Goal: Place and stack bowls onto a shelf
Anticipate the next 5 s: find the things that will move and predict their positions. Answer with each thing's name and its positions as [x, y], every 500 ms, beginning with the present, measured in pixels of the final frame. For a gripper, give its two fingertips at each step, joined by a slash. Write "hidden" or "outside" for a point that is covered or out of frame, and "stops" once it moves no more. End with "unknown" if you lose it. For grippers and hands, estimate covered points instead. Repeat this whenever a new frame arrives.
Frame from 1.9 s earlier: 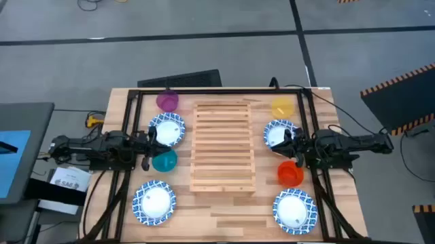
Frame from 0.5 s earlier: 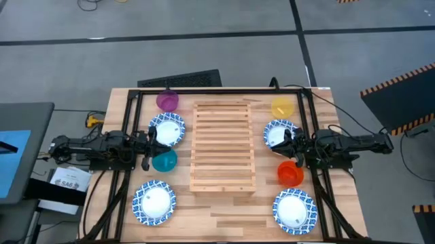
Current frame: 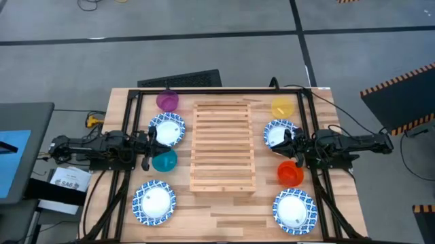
purple bowl: [167, 101] [167, 101] [167, 101] [167, 101] [167, 101] [167, 101] [167, 101] [167, 99] [166, 95] [177, 95] [206, 101]
robot's left gripper: [171, 150]/[171, 150] [171, 150]/[171, 150] [171, 150]/[171, 150] [170, 139]/[170, 139] [164, 112]/[164, 112] [164, 102]/[171, 101] [156, 106]/[164, 103] [156, 111]/[163, 107] [159, 106]/[160, 106] [159, 87]/[159, 87] [193, 81]/[193, 81]

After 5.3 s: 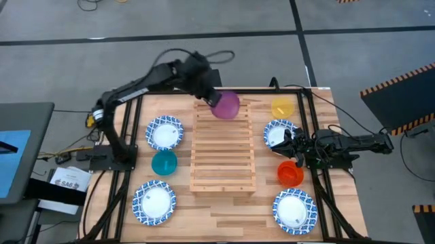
purple bowl: [225, 105] [223, 113] [226, 115] [223, 115] stops
robot's left gripper: [218, 96]/[218, 96] [216, 104]/[216, 104] [219, 107]/[219, 107] [216, 104]/[216, 104] [215, 102]/[218, 105] [208, 84]/[212, 89] [193, 102]/[194, 108] [174, 100]/[175, 107] [179, 112]/[178, 119] stops
robot's right gripper: [272, 150]/[272, 148] [272, 150]/[272, 148] [272, 150]/[272, 148] [272, 150]/[272, 148] [272, 150]/[272, 148] [272, 150]/[272, 148] [272, 149]/[272, 147] [293, 118]/[292, 117] [286, 108]/[285, 107] [273, 106]/[274, 106] [288, 106]/[296, 109]

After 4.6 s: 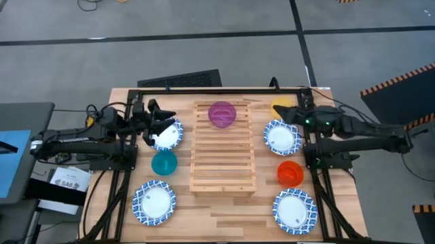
yellow bowl: [283, 108] [283, 108] [283, 108] [283, 108] [282, 107] [273, 98] [247, 93] [226, 106] [224, 110] stops
robot's right gripper: [273, 106]/[276, 106] [289, 105]/[296, 109] [288, 112]/[294, 115] [287, 112]/[292, 116] [289, 113]/[292, 114] [289, 94]/[289, 94] [253, 93]/[253, 93] [232, 101]/[232, 101] [232, 104]/[233, 104] stops

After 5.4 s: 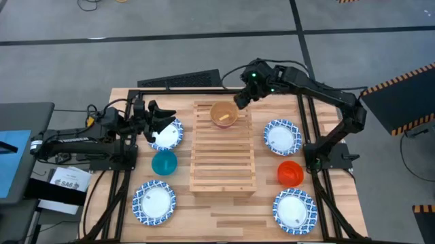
blue-patterned white paper bowl: [164, 133] [164, 133] [164, 133] [164, 133] [164, 133] [164, 133] [164, 133] [165, 133] [165, 130] [162, 113] [168, 122]
robot's left gripper: [176, 112]/[176, 117] [177, 112]/[176, 118] [177, 112]/[176, 118] [175, 107]/[177, 111] [145, 137]/[151, 139] [146, 132]/[153, 132] [149, 126]/[155, 126] [149, 125]/[155, 127] [153, 126]/[154, 126] [147, 104]/[147, 104] [148, 108]/[148, 108]
robot's right gripper: [233, 101]/[240, 97] [264, 122]/[271, 116] [258, 121]/[262, 116] [254, 122]/[257, 115] [253, 122]/[256, 116] [250, 125]/[254, 119] stops

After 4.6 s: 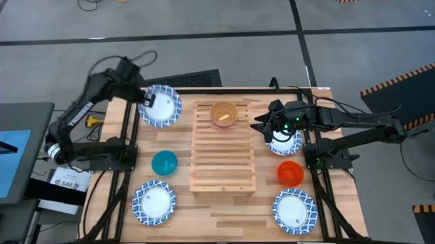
blue-patterned white paper bowl: [160, 106] [171, 126] [218, 167] [221, 163] [223, 158] stops
robot's left gripper: [144, 98]/[144, 98] [156, 114]/[156, 114] [205, 150]/[205, 150] [212, 143]/[212, 143] [211, 138]/[213, 141] [205, 117]/[209, 122] [189, 115]/[190, 121] [186, 120]/[187, 127] [186, 118]/[187, 124] [185, 115]/[186, 121] [184, 114]/[186, 120]
robot's right gripper: [250, 125]/[254, 119] [249, 123]/[253, 117] [249, 119]/[253, 113] [249, 119]/[254, 114] [249, 119]/[254, 114] [249, 119]/[253, 113] [248, 119]/[251, 113] [248, 118]/[251, 112] [265, 122]/[271, 117] [271, 155]/[277, 149] [272, 156]/[278, 149]

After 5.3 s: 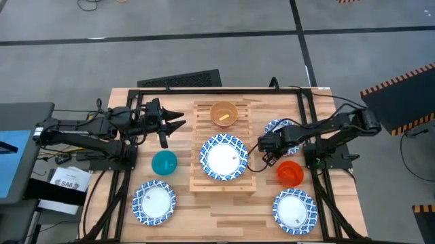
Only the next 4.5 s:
blue-patterned white paper bowl: [282, 138] [257, 140] [232, 143] [221, 150] [223, 153] [222, 152] stops
robot's left gripper: [184, 114]/[186, 120] [184, 113]/[186, 120] [184, 113]/[186, 120] [184, 114]/[186, 120] [184, 114]/[186, 120] [185, 115]/[186, 121] [185, 116]/[186, 122] [185, 116]/[186, 122] [186, 120]/[187, 127] [187, 125]/[186, 132]
robot's right gripper: [275, 153]/[279, 150] [280, 133]/[280, 133] [249, 137]/[248, 137] [241, 161]/[241, 160] [244, 166]/[243, 164] [239, 169]/[233, 160] [242, 169]/[236, 157] [260, 160]/[259, 151] [254, 139]/[255, 133] [251, 128]/[253, 122]

